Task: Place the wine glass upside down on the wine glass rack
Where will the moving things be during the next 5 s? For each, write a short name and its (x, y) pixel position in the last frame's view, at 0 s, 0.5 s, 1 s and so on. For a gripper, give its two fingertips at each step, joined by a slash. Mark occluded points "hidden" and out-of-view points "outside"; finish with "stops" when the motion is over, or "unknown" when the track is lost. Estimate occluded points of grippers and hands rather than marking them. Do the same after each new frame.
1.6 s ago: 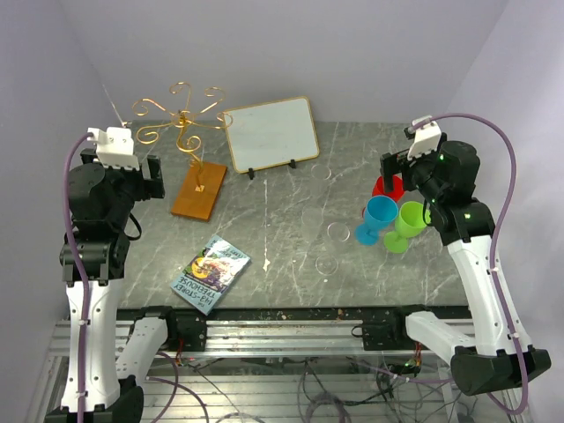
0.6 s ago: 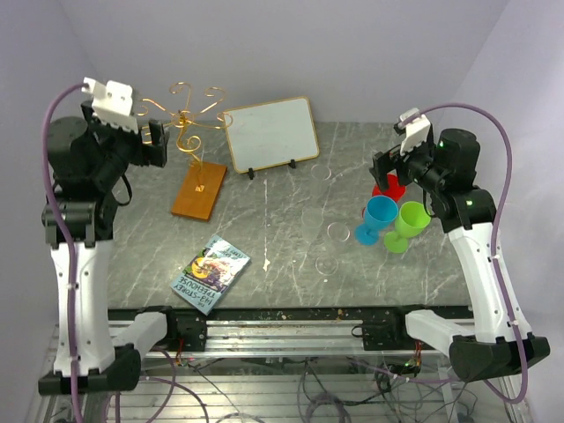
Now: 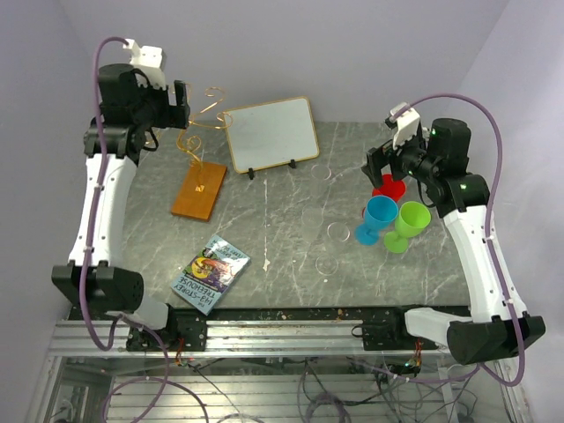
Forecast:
gold wire glass rack with wooden base: (190, 157) (190, 157) (190, 157) (194, 159) (200, 161) (207, 163) (215, 162) stops
robot's left gripper: (158, 104)/(190, 109) (174, 110)/(198, 114) (182, 111)/(192, 113) (185, 112)/(191, 113) (190, 120)/(194, 121) (203, 123)/(205, 124) (216, 126)/(217, 126) (229, 122)/(230, 122) (227, 121)/(228, 121) (219, 126)/(224, 127) (211, 125)/(231, 128)
robot's right gripper: (363, 168)/(392, 147) (360, 170)/(388, 150) (360, 170)/(387, 150) (358, 170)/(385, 150) (358, 171)/(384, 151) (356, 174)/(381, 153) (346, 178)/(368, 155) (330, 179)/(350, 157) (314, 188)/(332, 167) (315, 175)/(334, 154) (323, 167)/(335, 157)

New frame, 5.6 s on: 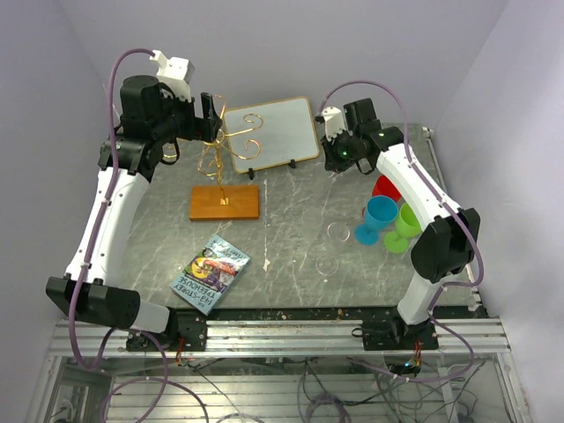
clear wine glass: (325, 185) (338, 145) (330, 95) (300, 91) (293, 92) (288, 95) (242, 89) (176, 100) (132, 127) (145, 160) (178, 162)
robot's left gripper: (192, 114)/(222, 122) (184, 108)/(216, 118) (210, 101)/(236, 110) (235, 105)/(252, 109) (249, 109)/(253, 110) (249, 110)/(249, 110) (197, 100)/(197, 100) (103, 85)/(103, 85) (72, 116)/(72, 116) (119, 131)/(119, 131) (159, 122)/(159, 122)
robot's right gripper: (327, 168)/(328, 167) (352, 135)/(353, 134) (362, 72)/(364, 71) (335, 72)/(336, 72) (330, 71)/(331, 70) (326, 76)/(331, 71) (338, 80)/(357, 64) (347, 88)/(368, 69) (342, 96)/(363, 76) (339, 102)/(360, 83) (338, 106)/(357, 86)

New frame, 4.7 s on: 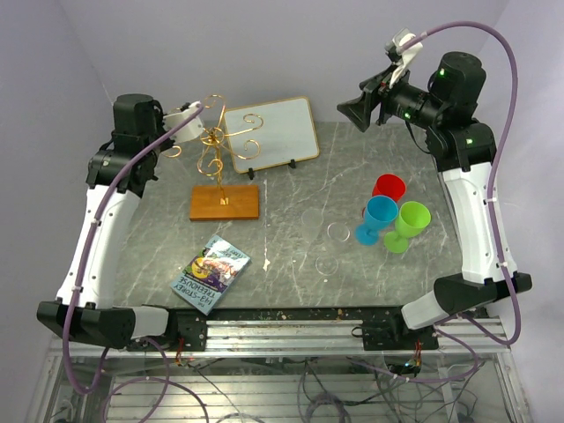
clear wine glass: (161, 164) (193, 160) (200, 147) (197, 144) (193, 143) (187, 145) (184, 145) stops
robot's left gripper: (139, 129)/(139, 129) (173, 117)/(173, 117) (179, 107)/(179, 107) (168, 105)/(168, 105) (164, 109)/(164, 109) (167, 117)/(168, 119) (172, 122)/(173, 126) (173, 122)/(177, 132) (165, 112)/(180, 136) (159, 102)/(187, 133) (153, 100)/(183, 130)
robot's right gripper: (338, 105)/(358, 85) (337, 108)/(357, 88) (339, 108)/(359, 87) (339, 109)/(359, 88) (341, 111)/(361, 90) (340, 113)/(362, 92) (343, 114)/(366, 93) (345, 116)/(368, 94) (344, 140)/(364, 116) (318, 202)/(324, 178) (310, 219)/(312, 203)

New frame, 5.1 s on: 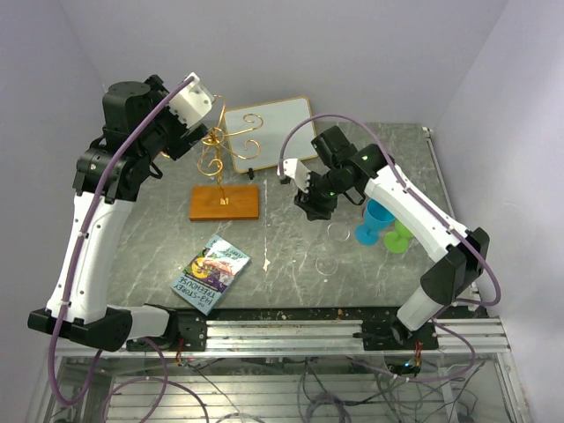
clear wine glass: (309, 232) (307, 226) (313, 197) (343, 124) (340, 85) (304, 79) (282, 95) (276, 101) (275, 101) (257, 98) (230, 93)
robot's left gripper: (153, 100)/(183, 130) (153, 102)/(183, 132) (155, 103)/(184, 133) (180, 96)/(211, 122) (197, 91)/(230, 111) (213, 96)/(240, 104) (217, 103)/(234, 103) (230, 108)/(235, 108) (230, 109)/(233, 109) (230, 109)/(230, 109) (187, 96)/(187, 96)
robot's right gripper: (309, 219)/(311, 206) (306, 215)/(306, 214) (302, 191)/(302, 190) (354, 109)/(355, 108) (362, 75)/(364, 75) (325, 73)/(326, 72) (310, 84)/(311, 83) (308, 88)/(308, 87) (308, 87)/(309, 86) (306, 92)/(310, 85) (313, 95)/(329, 78)

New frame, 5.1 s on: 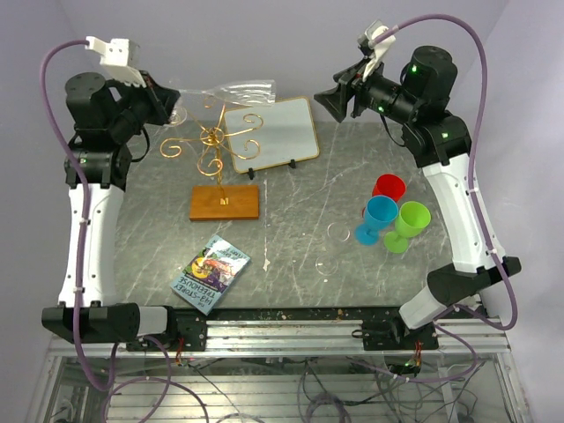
clear wine glass: (226, 92) (189, 76) (152, 60) (177, 80) (201, 105) (217, 122) (226, 132) (232, 135) (230, 131) (224, 129) (222, 130)
robot's left gripper: (178, 93)/(178, 93) (121, 62)/(121, 62) (98, 49)/(98, 49) (144, 49)/(144, 49) (174, 63)/(174, 63) (191, 84)/(191, 84) (198, 91)/(198, 91) (212, 95)/(212, 95) (213, 86)/(213, 86) (213, 86)/(213, 86) (208, 91)/(208, 91)
robot's right gripper: (315, 94)/(332, 77) (320, 99)/(340, 80) (319, 103)/(338, 83) (318, 109)/(337, 88) (321, 112)/(340, 91) (320, 115)/(338, 94) (319, 116)/(337, 95) (319, 118)/(337, 97) (319, 119)/(340, 95) (317, 122)/(343, 93) (317, 123)/(343, 94)

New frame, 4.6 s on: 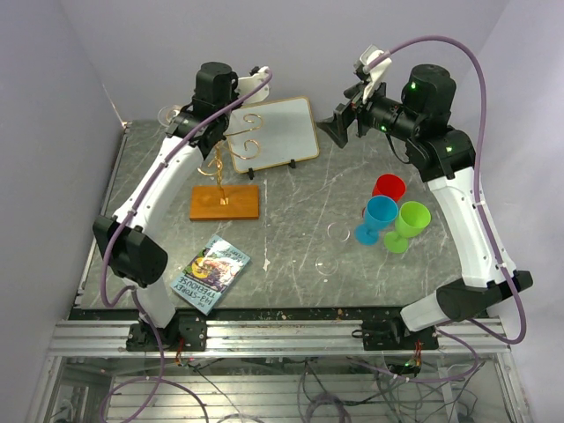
robot's left gripper: (211, 86)/(211, 86) (208, 93)/(208, 93) (207, 98)/(208, 99) (207, 99)/(208, 101) (207, 99)/(210, 104) (207, 99)/(211, 107) (207, 100)/(213, 111) (205, 94)/(217, 113) (208, 92)/(230, 119) (188, 95)/(219, 120) (181, 100)/(213, 125)
robot's right gripper: (317, 122)/(343, 93) (317, 124)/(343, 94) (317, 124)/(342, 95) (317, 125)/(342, 97) (317, 125)/(342, 96) (317, 125)/(342, 96) (317, 125)/(342, 96) (319, 126)/(344, 97) (327, 132)/(353, 102) (333, 192)/(346, 160) (338, 227)/(342, 209)

